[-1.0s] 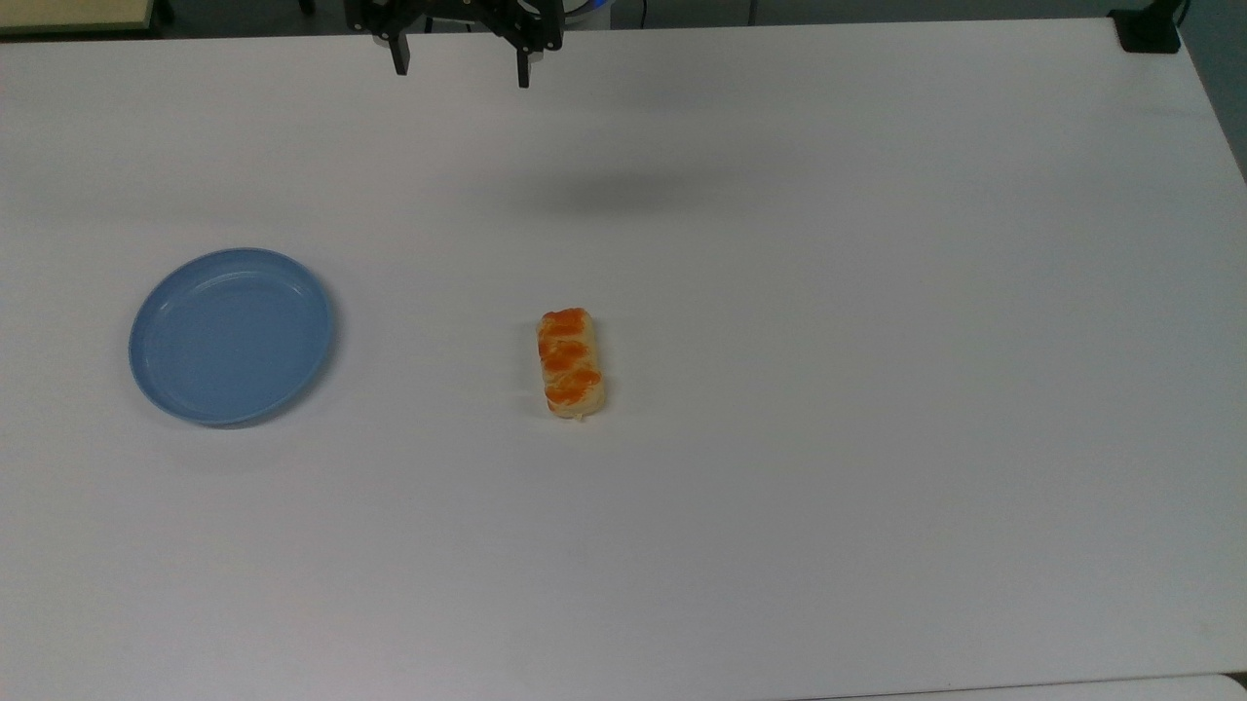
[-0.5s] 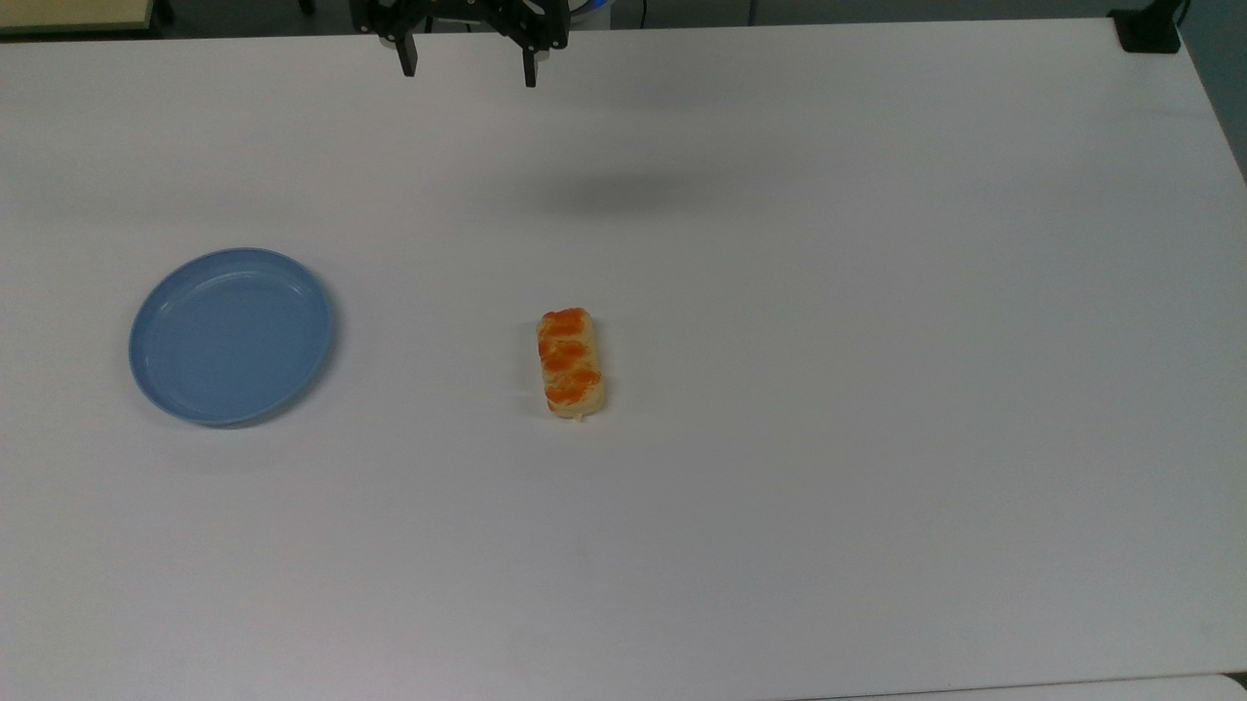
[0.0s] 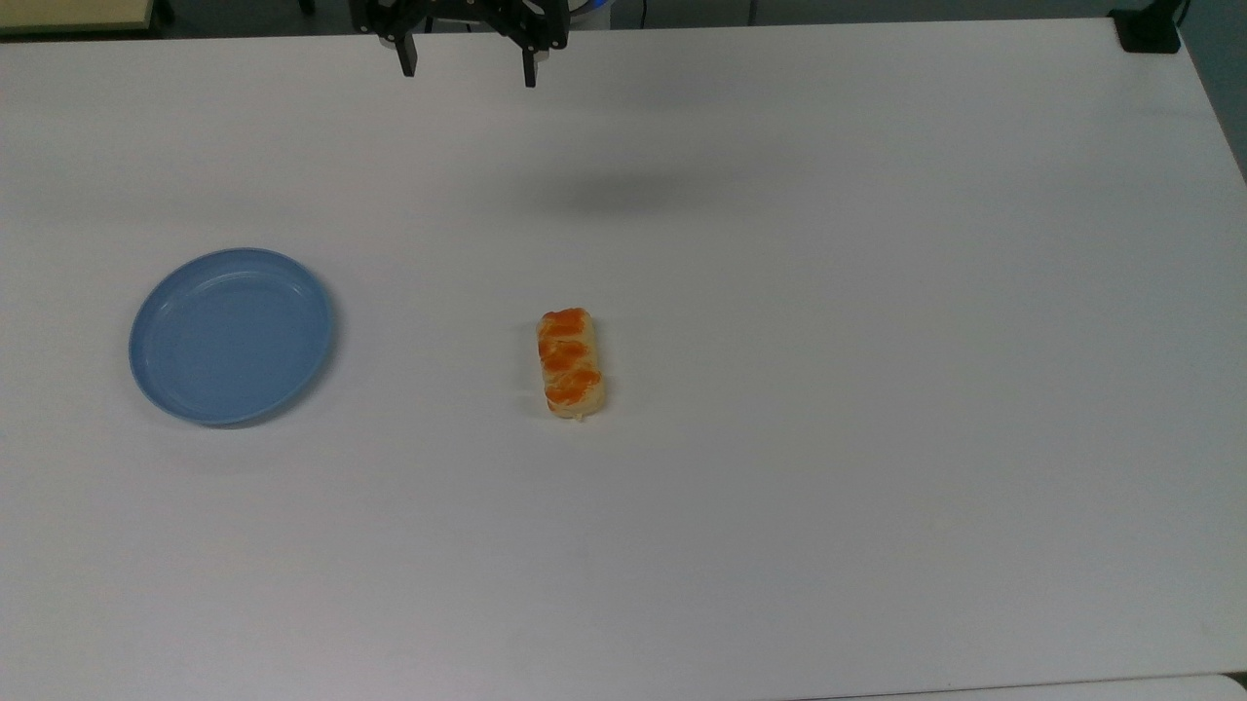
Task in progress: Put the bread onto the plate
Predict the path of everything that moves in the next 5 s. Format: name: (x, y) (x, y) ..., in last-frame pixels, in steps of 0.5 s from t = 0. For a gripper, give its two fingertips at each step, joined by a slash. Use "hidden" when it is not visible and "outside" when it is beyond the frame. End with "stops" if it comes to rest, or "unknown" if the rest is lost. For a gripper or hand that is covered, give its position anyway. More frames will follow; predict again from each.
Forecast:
golden bread roll: (571, 362) (571, 362) (571, 362) (571, 362) (571, 362) (569, 362) (572, 362) (573, 362) (568, 364) (422, 320) (220, 289)
gripper: (416, 68)/(526, 77) (417, 69)/(526, 78) (435, 104)/(543, 112) (504, 238)/(603, 238) (536, 321)/(626, 318) (548, 365)/(633, 361) (537, 367)/(623, 365) (526, 369)/(610, 367) (554, 377)/(586, 376) (409, 329)/(445, 328) (212, 300)/(249, 298)

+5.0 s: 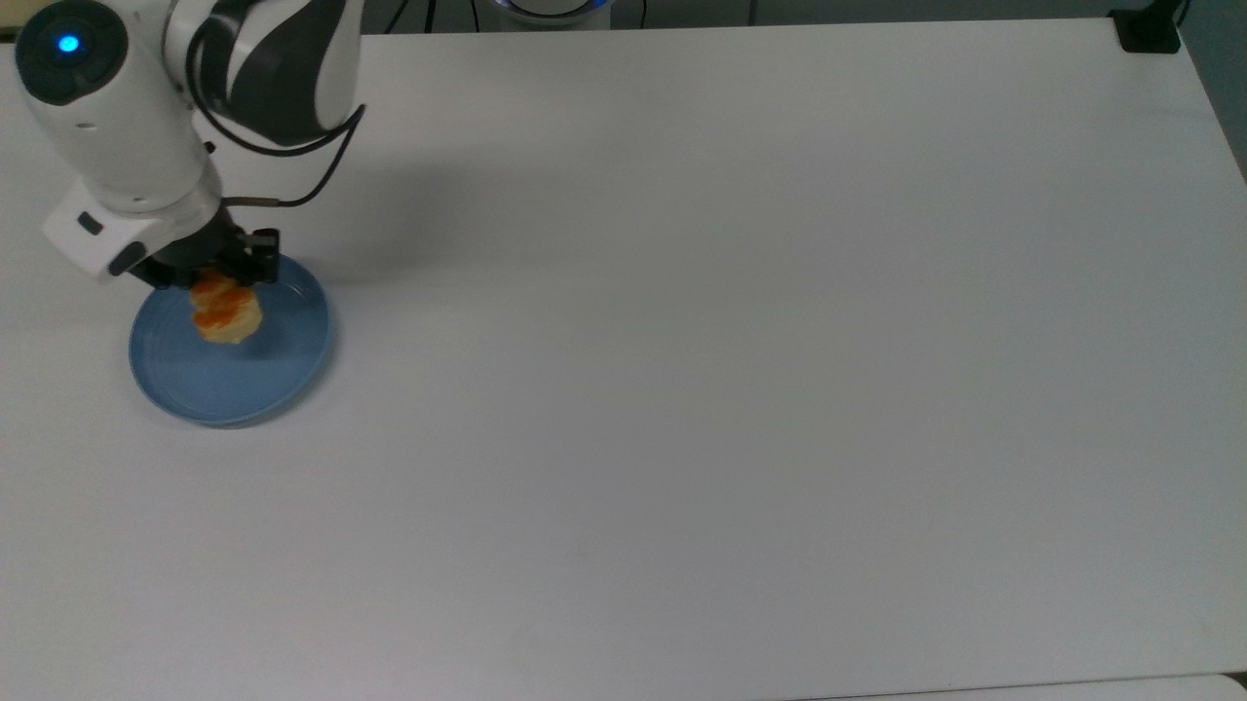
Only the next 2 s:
golden bread roll: (220, 288) (215, 326) stops
gripper: (214, 300)/(251, 298) (202, 341)/(244, 340) (172, 339)/(262, 339) (294, 314)/(392, 324) (448, 131)/(556, 145)

